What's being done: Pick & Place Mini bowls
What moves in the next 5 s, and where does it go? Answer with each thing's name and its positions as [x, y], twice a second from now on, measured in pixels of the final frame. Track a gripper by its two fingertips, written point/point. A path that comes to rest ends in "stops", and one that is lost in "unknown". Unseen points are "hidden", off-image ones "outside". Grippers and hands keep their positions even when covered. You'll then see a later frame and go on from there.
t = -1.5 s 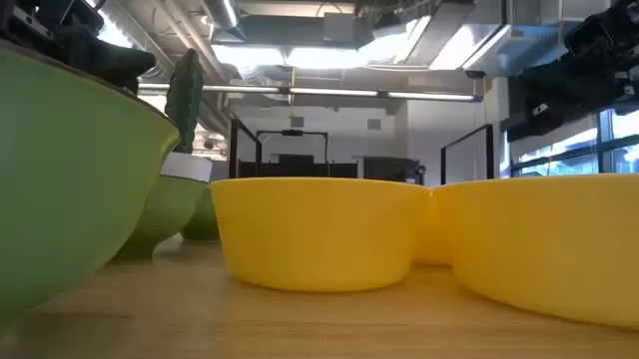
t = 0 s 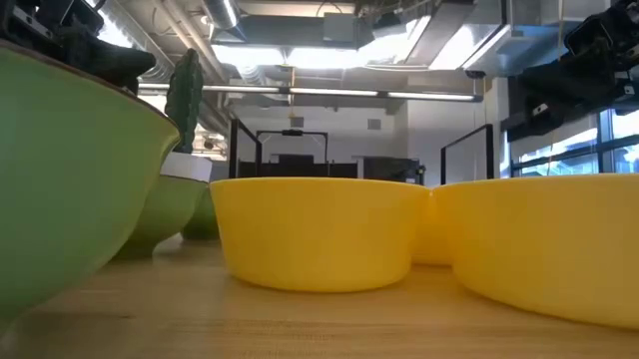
robot's left gripper: [154, 60]/[154, 60] [154, 60]/[154, 60] [154, 60]/[154, 60] [154, 60]/[154, 60] [154, 60]/[154, 60] [154, 60]/[154, 60] [154, 60]/[154, 60] [154, 60]/[154, 60] [154, 60]/[154, 60] [154, 50]/[154, 50] [154, 41]/[154, 41]

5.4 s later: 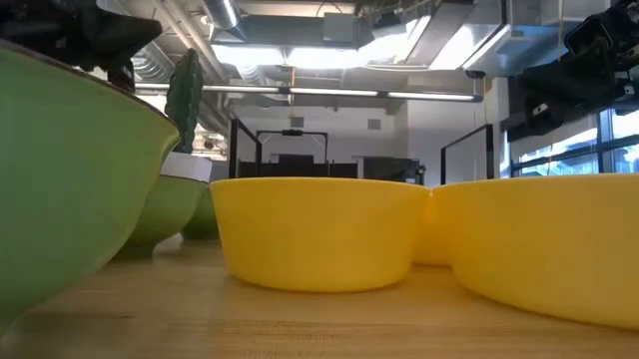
green mini bowl with red-patterned interior: [203, 209] [203, 209] [203, 209] [203, 209] [203, 209] [203, 209] [203, 209] [211, 188] [252, 94] [324, 42] [319, 124]
robot's left gripper: [163, 26]/[163, 26] [189, 79]/[189, 79] [203, 133]/[203, 133] [197, 166]/[203, 166] [190, 186]/[200, 186] [185, 200]/[193, 203] [183, 211]/[188, 216] [193, 205]/[193, 205] [249, 89]/[249, 89] [314, 49]/[314, 49] [314, 125]/[314, 125]

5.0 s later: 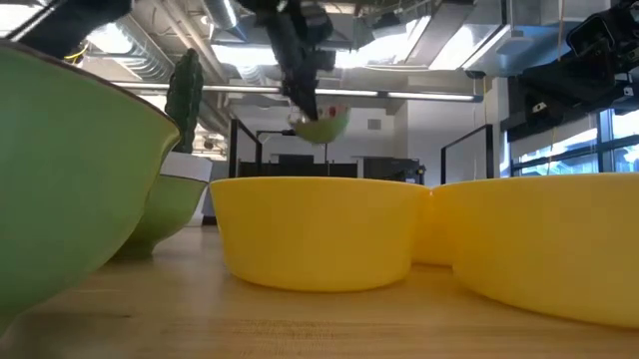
green mini bowl with red-patterned interior: [319, 124] [315, 155] [310, 175] [305, 180] [303, 186] [298, 191] stops
robot's left gripper: [314, 125]/[314, 125] [307, 157]/[308, 157] [301, 170]/[302, 170] [297, 171]/[297, 171] [292, 183]/[293, 183] [281, 182]/[285, 185] [286, 152]/[290, 156] [294, 110]/[298, 111] [305, 162]/[305, 162] [298, 180]/[298, 180] [295, 181]/[295, 181]

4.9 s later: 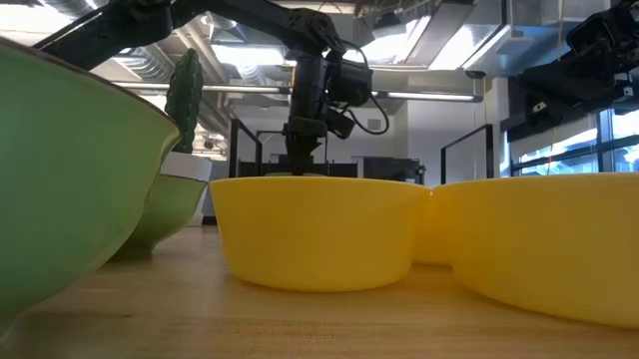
robot's left gripper: [295, 181]/[295, 181] [291, 166]/[291, 166] outside outside outside [248, 54]/[248, 54] [224, 44]/[224, 44] [203, 57]/[203, 57] stops
robot's right gripper: [529, 70]/[523, 74] [529, 70]/[523, 74] [529, 70]/[523, 74] [529, 69]/[523, 74] [529, 70]/[523, 74] [531, 23]/[525, 27] [531, 44]/[524, 49] [531, 44]/[525, 48] [530, 52]/[529, 52] [529, 58]/[529, 58] [531, 15]/[530, 15]

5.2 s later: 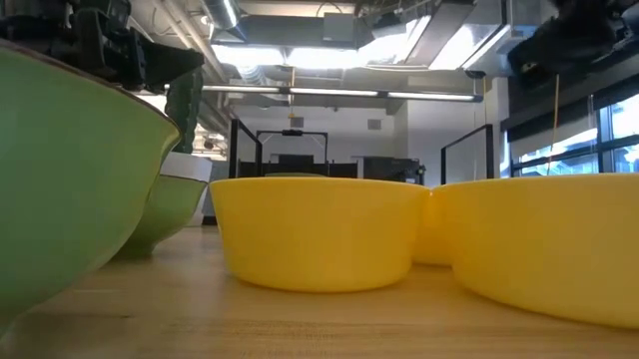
teal mini bowl with patterned interior: hidden hidden hidden hidden hidden hidden hidden hidden [533, 4] [564, 7] [501, 21]
robot's right gripper: [517, 53]/[516, 54] [490, 106]/[478, 107] [462, 122]/[448, 126] [460, 161]/[448, 163] [465, 197]/[451, 199] [469, 217]/[457, 219] [463, 214]/[460, 214] [441, 100]/[440, 101] [510, 6]/[509, 8] [541, 33]/[540, 34] [483, 21]/[482, 22]

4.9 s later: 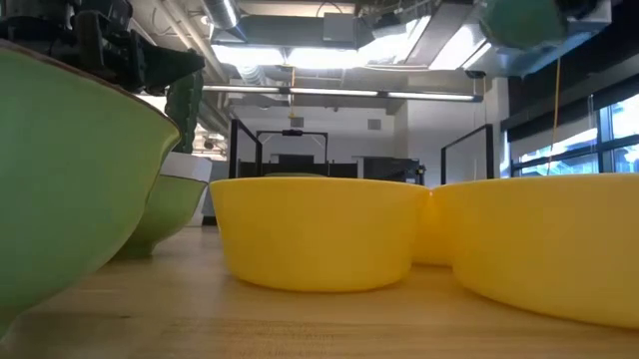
teal mini bowl with patterned interior: [523, 14] [411, 51] [403, 132] [402, 169] [406, 176] [409, 181] [409, 182] [415, 191] [411, 195] stops
robot's right gripper: [500, 30]/[500, 32] [417, 56]/[417, 56] [406, 140]/[406, 140] [409, 173]/[409, 173] [420, 176]/[420, 176] [410, 174]/[411, 174] [408, 177]/[408, 177] [408, 189]/[408, 190] [410, 188]/[411, 187] [393, 151]/[394, 153] [402, 145]/[402, 145]

